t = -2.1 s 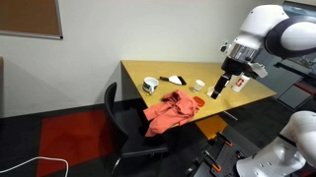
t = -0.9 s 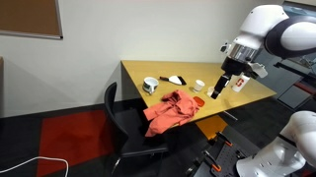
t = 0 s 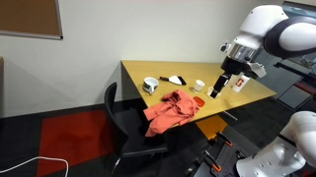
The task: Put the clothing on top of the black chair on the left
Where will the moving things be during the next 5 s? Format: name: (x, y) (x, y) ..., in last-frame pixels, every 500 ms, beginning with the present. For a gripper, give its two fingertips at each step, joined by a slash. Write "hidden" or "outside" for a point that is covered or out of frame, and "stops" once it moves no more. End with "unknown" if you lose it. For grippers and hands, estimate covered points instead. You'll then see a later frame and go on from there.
coral red sweatshirt: (173, 111) (173, 111) (173, 111) (173, 111) (173, 111) (173, 111) (173, 111) (173, 111) (172, 111) (170, 108) (165, 104)
gripper: (217, 91)/(212, 96) (206, 82)/(199, 84) (203, 84)/(195, 87) (201, 87)/(193, 89) (192, 85)/(184, 90) (186, 88)/(177, 93) (183, 93)/(175, 97) (181, 95)/(178, 96) (179, 94)/(179, 94) (181, 81)/(181, 81) (178, 70)/(178, 70)

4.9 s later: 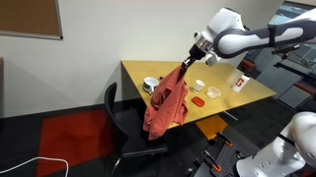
coral red sweatshirt: (166, 105) (160, 103) (150, 104) (148, 105) (139, 100) (126, 94) (113, 87) (106, 85) (100, 84) (93, 82) (94, 94)
gripper: (181, 71)/(180, 72) (171, 69)/(170, 69) (160, 61)/(159, 61) (159, 61)/(158, 61) (144, 53)/(144, 53) (116, 30)/(115, 31) (100, 37)/(100, 38) (92, 56)/(92, 57) (70, 45)/(70, 45) (59, 29)/(59, 29) (54, 52)/(54, 53)

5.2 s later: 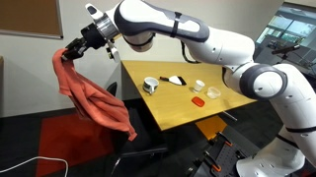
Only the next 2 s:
coral red sweatshirt: (94, 99) (98, 106) (103, 114) (112, 119) (108, 121)
gripper: (56, 60)/(56, 61) (64, 77)/(64, 77) (75, 96)/(75, 97) (80, 98)/(80, 105) (81, 79)/(81, 92)

